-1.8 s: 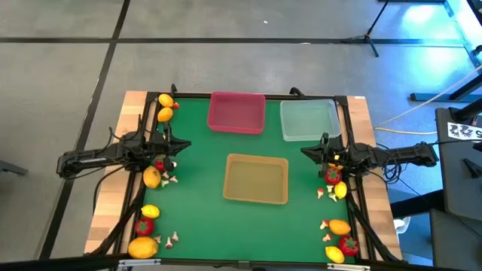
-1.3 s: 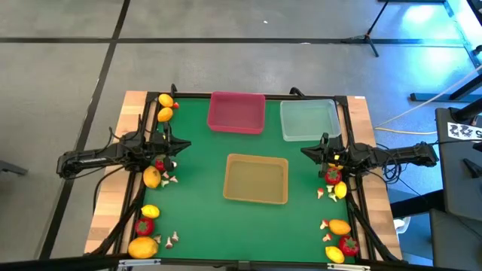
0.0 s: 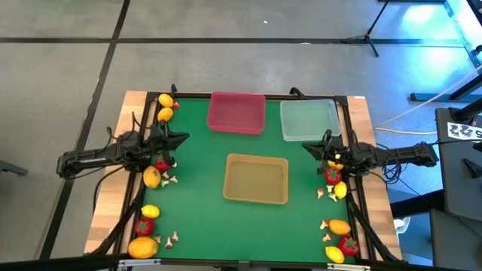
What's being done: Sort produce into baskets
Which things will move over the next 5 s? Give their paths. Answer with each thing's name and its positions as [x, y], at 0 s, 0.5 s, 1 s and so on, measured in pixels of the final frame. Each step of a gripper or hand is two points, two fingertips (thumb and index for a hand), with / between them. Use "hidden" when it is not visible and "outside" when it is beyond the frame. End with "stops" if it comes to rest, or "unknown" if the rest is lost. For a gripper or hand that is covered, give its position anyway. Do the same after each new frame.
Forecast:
yellow lemon: hidden hidden [160, 144] [160, 144] [160, 144] [160, 144] [160, 144] [160, 144] [160, 145] [162, 145] [177, 134]
robot's left gripper: [189, 134]/[189, 135] [186, 123]/[187, 123] [197, 108]/[197, 108] [187, 104]/[196, 113] [173, 112]/[184, 121] [169, 115]/[181, 124] [167, 121]/[181, 131] [159, 129]/[173, 139] [155, 140]/[168, 150] [158, 142]/[169, 151] [173, 133]/[183, 141]
robot's right gripper: [302, 144]/[302, 143] [302, 138]/[303, 137] [306, 128]/[306, 128] [301, 128]/[301, 127] [294, 129]/[294, 129] stops

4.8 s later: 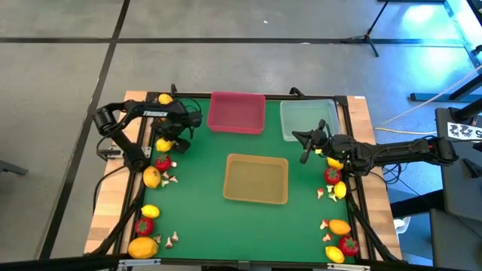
yellow lemon: [164, 144] [196, 120] [216, 100] [218, 99] [222, 107] [220, 108] stops
human hand: outside outside outside [172, 268]/[180, 254] [162, 269]/[170, 258] outside outside outside outside outside outside
robot's left gripper: [163, 140]/[172, 148] [196, 115]/[205, 122] [216, 97]/[226, 103] [216, 95]/[227, 100] [211, 93]/[223, 102] [190, 100]/[202, 110] [177, 98]/[191, 108] [174, 104]/[188, 113] [164, 110]/[178, 119] [160, 110]/[173, 119] [165, 113]/[173, 119]

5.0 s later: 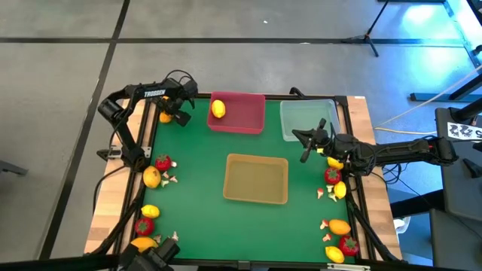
small orange oval fruit: [166, 116] [170, 115] [185, 110] [214, 105] [220, 113] [220, 120] stops
robot's left gripper: [165, 113]/[173, 119] [167, 113]/[175, 119] [184, 106]/[192, 112] [212, 105]/[218, 113] [216, 113]/[221, 120] [215, 112]/[222, 123] [210, 112]/[218, 124] [179, 84]/[194, 91] [167, 90]/[182, 92] [165, 93]/[181, 94] [171, 94]/[185, 101]

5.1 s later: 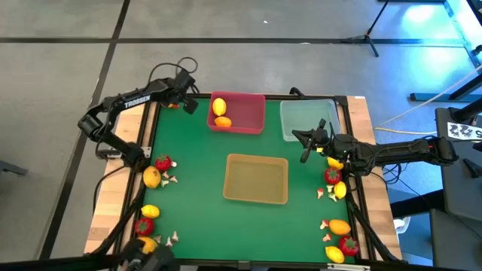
small yellow-orange oval fruit: [166, 100] [166, 100] [166, 100] [166, 100] [166, 101] [167, 101] [169, 96] [197, 90] [227, 89] [235, 97] [236, 99]
human hand: outside outside [139, 261]/[129, 246] [140, 253]/[130, 238] [141, 248]/[130, 234] [142, 248]/[130, 236] [141, 252]/[131, 240] [157, 261]/[157, 249] [178, 268]/[187, 257] [191, 264]/[196, 252] [196, 260]/[194, 250]
robot's left gripper: [174, 93]/[187, 103] [172, 96]/[179, 110] [174, 90]/[177, 106] [167, 92]/[170, 107] [167, 94]/[168, 109] [166, 98]/[167, 109] [167, 91]/[168, 102] [192, 82]/[196, 92] [227, 90]/[234, 99] [231, 98]/[237, 107] [229, 97]/[237, 107]

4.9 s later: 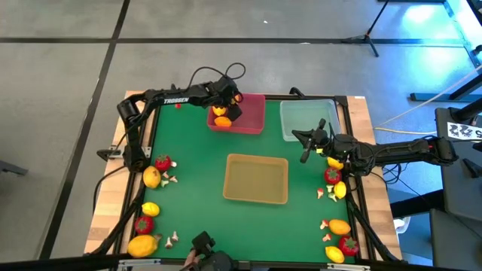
yellow-orange mango: [151, 177] [151, 177] [151, 177] [151, 177] [151, 177] [151, 177] hidden hidden hidden hidden [177, 166]
robot's left gripper: [230, 97]/[237, 107] [230, 95]/[239, 108] [229, 93]/[239, 109] [207, 113]/[219, 127] [185, 138]/[198, 151] [171, 161]/[189, 171] [149, 179]/[169, 184] [142, 178]/[161, 180] [145, 178]/[158, 180] [148, 180]/[162, 182] [172, 170]/[184, 174]

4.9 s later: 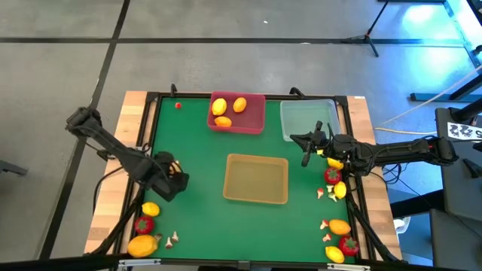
small yellow-orange oval fruit: [240, 105] [240, 105] [240, 105] [240, 105] [240, 105] [243, 106] [251, 109] stops
yellow-orange mango: [172, 170] [199, 151] [216, 120] [231, 112] [232, 108] [232, 110] [237, 116] [240, 118] stops
robot's left gripper: [166, 175]/[179, 179] [194, 151]/[205, 158] [211, 121]/[221, 128] [228, 109]/[236, 117] [227, 108]/[236, 115] [223, 105]/[234, 114] [224, 103]/[236, 114] [218, 132]/[226, 147] [212, 154]/[219, 170] [213, 178]/[220, 194] [204, 190]/[212, 206]

